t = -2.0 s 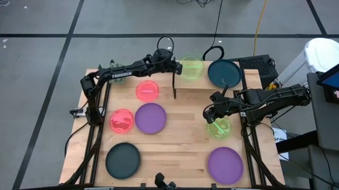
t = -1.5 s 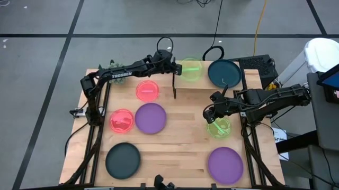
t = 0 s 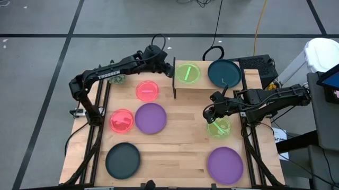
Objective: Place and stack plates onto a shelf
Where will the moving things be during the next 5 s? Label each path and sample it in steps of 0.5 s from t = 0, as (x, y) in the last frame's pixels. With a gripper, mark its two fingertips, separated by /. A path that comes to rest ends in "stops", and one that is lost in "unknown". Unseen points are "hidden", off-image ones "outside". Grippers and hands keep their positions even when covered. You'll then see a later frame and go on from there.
robot's left gripper: (172, 67)/(173, 68) (167, 72)/(167, 74) (165, 75)/(165, 77) (169, 72)/(169, 74) (171, 70)/(171, 72) (173, 71)/(173, 73) (175, 72)/(175, 74) (176, 73)/(175, 75) (166, 72)/(166, 74) (151, 91)/(151, 91) (148, 102)/(148, 102)

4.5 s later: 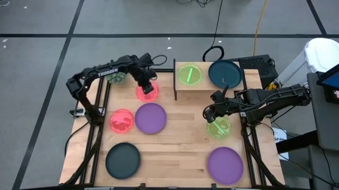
purple plate: (150, 118) (150, 118) (150, 118) (150, 118) (151, 118) (152, 116) (155, 113) (158, 116) (161, 114) (162, 111) (163, 111)
robot's left gripper: (151, 91)/(151, 91) (148, 102)/(148, 102) (138, 106)/(140, 107) (137, 107)/(141, 110) (140, 108)/(141, 109) (142, 108)/(143, 108) (144, 103)/(144, 103) (147, 107)/(148, 107) (149, 104)/(149, 104) stops
robot's right gripper: (206, 113)/(206, 113) (206, 113)/(206, 113) (206, 113)/(206, 113) (206, 113)/(206, 113) (206, 113)/(206, 113) (204, 112)/(204, 112) (200, 107)/(200, 107) (187, 106)/(187, 106) (178, 103)/(178, 103) (175, 106)/(179, 106) (177, 109)/(180, 109)

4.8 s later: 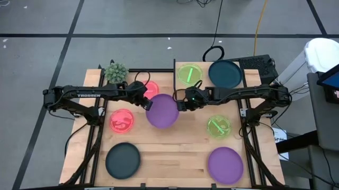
purple plate: (162, 111) (163, 110) (166, 113) (169, 115) (176, 112) (185, 102) (197, 86) (208, 68) (211, 62) (221, 62) (224, 67)
robot's left gripper: (150, 103)/(150, 103) (150, 104)/(150, 104) (151, 107)/(152, 107) (153, 109)/(157, 111) (152, 98)/(155, 101) (150, 93)/(154, 96) (150, 94)/(154, 97) (150, 94)/(154, 97) (151, 97)/(154, 100) (151, 98)/(154, 102) (152, 99)/(154, 103)
robot's right gripper: (177, 108)/(181, 108) (178, 109)/(180, 109) (181, 110)/(181, 110) (183, 113)/(183, 113) (191, 112)/(191, 112) (200, 107)/(200, 107) (211, 93)/(211, 93) (225, 74)/(225, 74) (227, 68)/(227, 68) (237, 66)/(237, 66) (241, 69)/(241, 69)

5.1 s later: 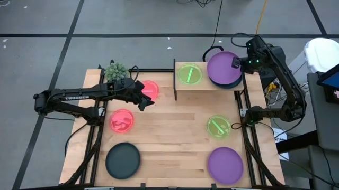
translucent green plate: (190, 74) (190, 74) (190, 74) (190, 74) (190, 74) (180, 74) (162, 81) (158, 81) stops
purple plate: (225, 68) (224, 69) (225, 73) (225, 75) (225, 75) (221, 75) (219, 74) (218, 74) (218, 74) (221, 75) (224, 75)
robot's right gripper: (240, 71)/(240, 71) (240, 72)/(240, 72) (241, 76)/(241, 76) (242, 74)/(245, 74) (242, 79)/(243, 79) (238, 79)/(238, 79) (232, 69)/(232, 69) (214, 66)/(214, 66) (212, 74)/(212, 74) (218, 79)/(218, 79) (222, 78)/(222, 78)

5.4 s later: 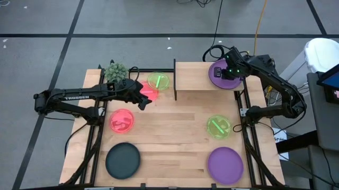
robot's left gripper: (148, 98)/(152, 101) (147, 90)/(152, 94) (139, 82)/(144, 82) (141, 79)/(146, 78) (144, 84)/(149, 83) (146, 84)/(151, 83) (147, 85)/(151, 83) (149, 84)/(152, 83) (150, 83)/(151, 83) (152, 82)/(152, 82) (154, 81)/(154, 81)
robot's right gripper: (224, 78)/(224, 78) (226, 72)/(226, 72) (225, 74)/(225, 74) (216, 77)/(216, 77) (215, 80)/(215, 80) (215, 80)/(215, 80) (215, 80)/(215, 80) (215, 80)/(215, 80) (215, 80)/(215, 80) (213, 83)/(213, 83) (212, 82)/(212, 82)

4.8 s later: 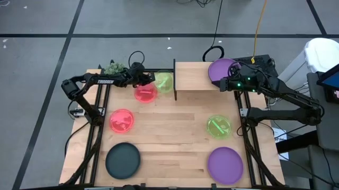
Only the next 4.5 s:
translucent green plate: (163, 81) (161, 73) (159, 64) (161, 59) (168, 60) (171, 61) (180, 64) (190, 67) (191, 71) (190, 72)
robot's left gripper: (153, 81)/(153, 81) (151, 73)/(151, 73) (145, 64)/(145, 64) (150, 62)/(150, 62) (156, 66)/(156, 66) (158, 66)/(158, 66) (170, 59)/(170, 59) (180, 67)/(180, 67) (177, 71)/(177, 71) (177, 71)/(177, 71)
robot's right gripper: (212, 82)/(212, 82) (212, 82)/(212, 82) (212, 81)/(212, 81) (212, 80)/(212, 80) (212, 80)/(212, 80) (212, 76)/(212, 76) (212, 75)/(212, 75) (219, 68)/(219, 68) stops

